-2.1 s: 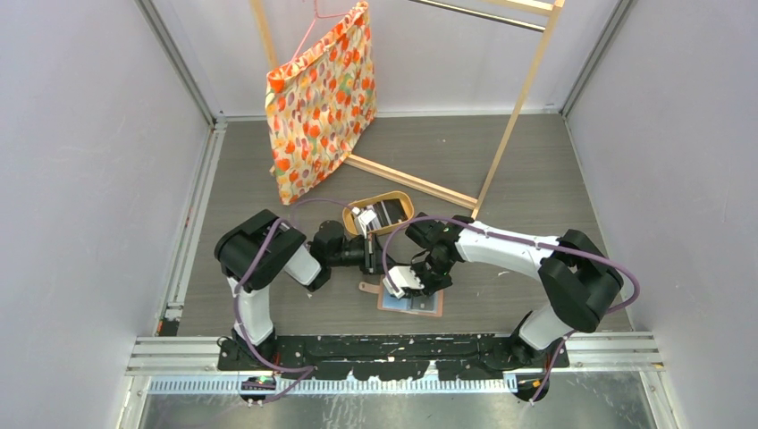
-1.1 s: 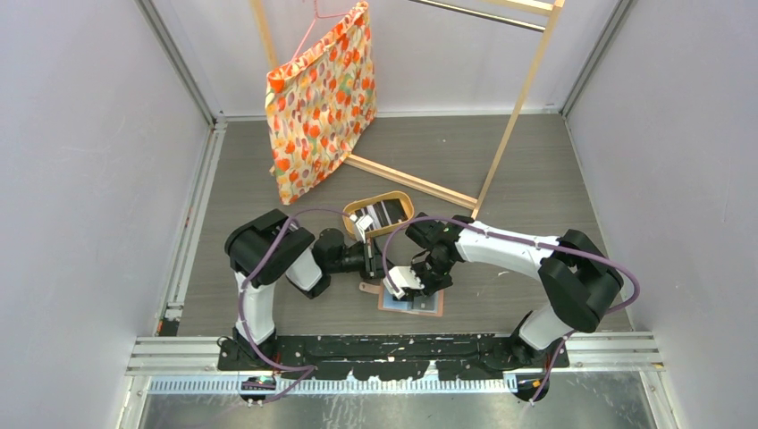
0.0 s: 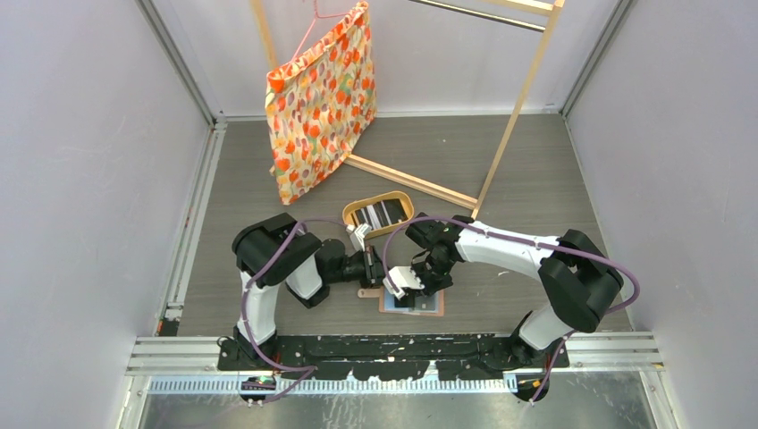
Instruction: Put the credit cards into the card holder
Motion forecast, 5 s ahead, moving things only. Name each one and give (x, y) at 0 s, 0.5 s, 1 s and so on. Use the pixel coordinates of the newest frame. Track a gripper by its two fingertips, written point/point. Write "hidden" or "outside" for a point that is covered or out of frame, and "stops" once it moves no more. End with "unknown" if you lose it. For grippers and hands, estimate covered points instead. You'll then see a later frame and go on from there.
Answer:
robot's right gripper: (429, 294)/(428, 293) (429, 294)/(428, 293) (429, 294)/(428, 293) (429, 294)/(428, 293) (429, 295)/(428, 293) (430, 295)/(429, 294) (430, 296)/(429, 294) (430, 298)/(427, 293) (428, 296)/(425, 290) (422, 301)/(420, 297) (390, 322)/(390, 322)

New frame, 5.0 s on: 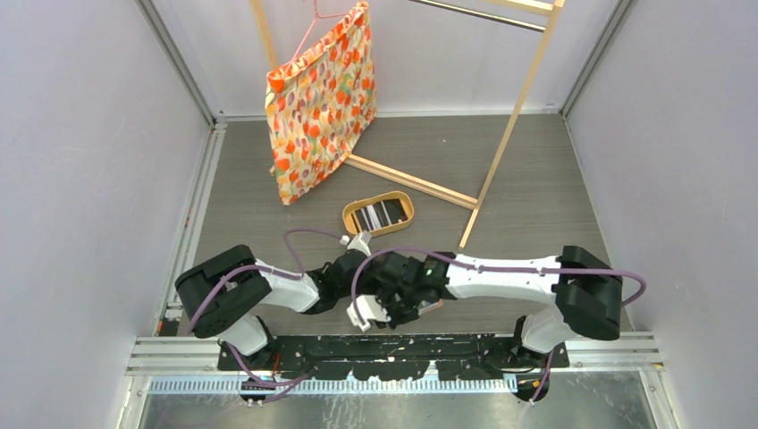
brown card holder with blue sleeves: (406, 303) (406, 302) (406, 301) (409, 296) (408, 294) (407, 293) (408, 292) (406, 287) (400, 280) (396, 275) (396, 275)
robot's left gripper: (400, 286)/(408, 282) (400, 286)/(409, 282) (401, 284)/(409, 279) (401, 283)/(409, 278) (392, 284)/(402, 278) (395, 289)/(396, 289) (408, 292)/(408, 292) (403, 280)/(404, 280) (395, 268)/(397, 267) (390, 269)/(390, 269) (395, 274)/(395, 274)
robot's right gripper: (390, 323)/(389, 323) (392, 311)/(392, 311) (406, 299)/(406, 299) (413, 295)/(411, 290) (418, 270)/(420, 263) (425, 262)/(425, 262) (428, 265)/(428, 265) (429, 270)/(429, 270) (427, 268)/(427, 267) (425, 268)/(426, 268) (426, 275)/(426, 275)

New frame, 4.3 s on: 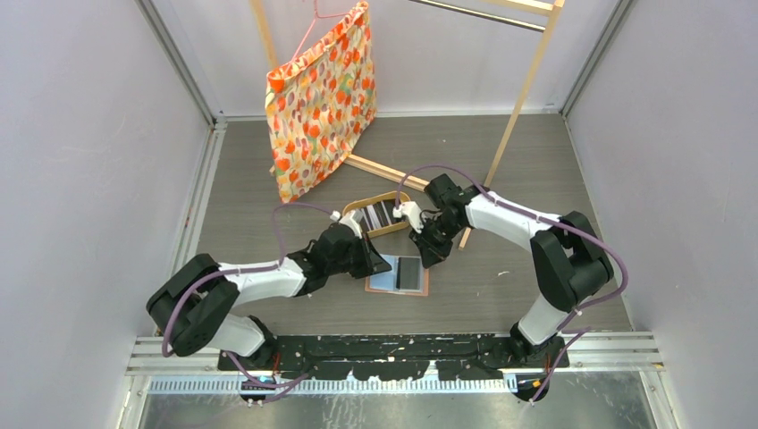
robot's left gripper: (390, 267)/(390, 267) (390, 273)/(391, 273) (399, 275)/(400, 275) (401, 277)/(402, 276) (404, 277)/(404, 276) (399, 274)/(401, 273) (366, 244)/(387, 247) (350, 216)/(372, 218) (334, 194)/(361, 201) (325, 207)/(352, 213) (322, 206)/(349, 212)
robot's right gripper: (425, 265)/(425, 265) (426, 274)/(426, 274) (427, 275)/(427, 275) (430, 272)/(430, 270) (430, 267)/(431, 267) (434, 260)/(434, 260) (427, 241)/(428, 237) (398, 213)/(401, 209) (385, 202)/(394, 198) (383, 202)/(396, 199) (386, 210)/(398, 206)

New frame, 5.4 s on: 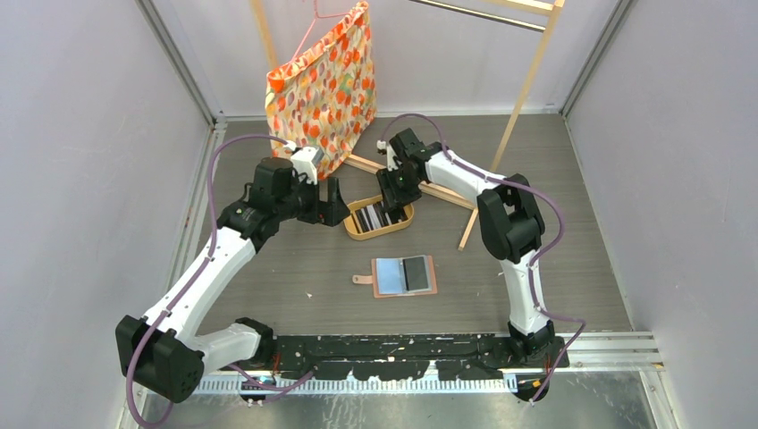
robot's left gripper: (322, 205)/(349, 211) (322, 205)/(349, 211) (322, 205)/(349, 211) (322, 206)/(349, 211) (322, 206)/(349, 211) (334, 212)/(355, 212) (356, 205)/(366, 198) (375, 196)/(382, 190) (383, 202)/(390, 196) (386, 198)/(392, 193) (392, 199)/(393, 198)

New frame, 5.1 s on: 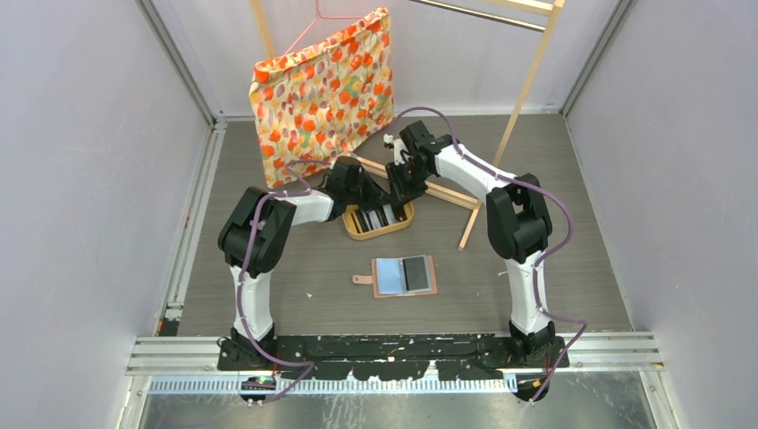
black credit card: (398, 210) (397, 205) (388, 228) (379, 262) (375, 253) (376, 250) (378, 251) (386, 254) (404, 262) (415, 274) (414, 276)
robot's left gripper: (393, 199)/(393, 199) (390, 195)/(390, 195) (381, 203)/(382, 203) (378, 254)/(378, 254) (367, 241)/(367, 241) (367, 235)/(367, 235) (369, 235)/(370, 235) (363, 238)/(368, 240) (343, 260)/(355, 261) (359, 276)/(370, 274) (369, 273)/(377, 271)
robot's right gripper: (394, 206)/(401, 203) (394, 201)/(401, 196) (429, 246)/(430, 230) (420, 252)/(422, 238) (393, 249)/(396, 241) (382, 244)/(384, 241) (381, 244)/(381, 244) (386, 250)/(386, 250) (412, 257)/(412, 257) (419, 268)/(419, 268) (416, 271)/(416, 271)

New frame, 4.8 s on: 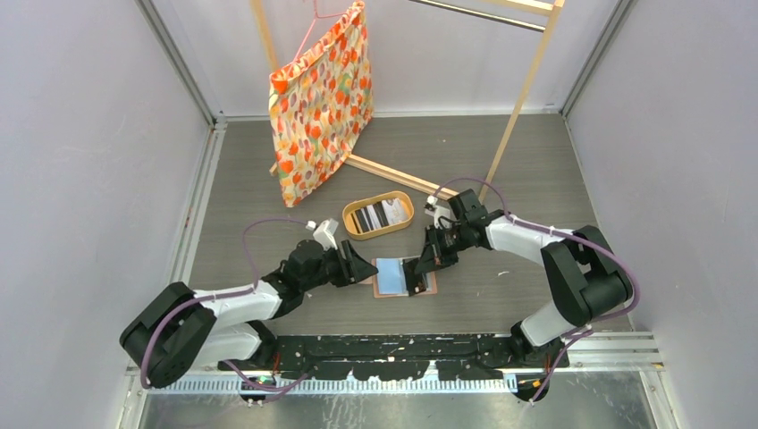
robot's left gripper: (367, 271)/(377, 269) (373, 274)/(378, 272) (375, 274)/(378, 273) (374, 274)/(376, 274) (374, 274)/(376, 274) (370, 273)/(374, 272) (377, 273)/(380, 273) stops

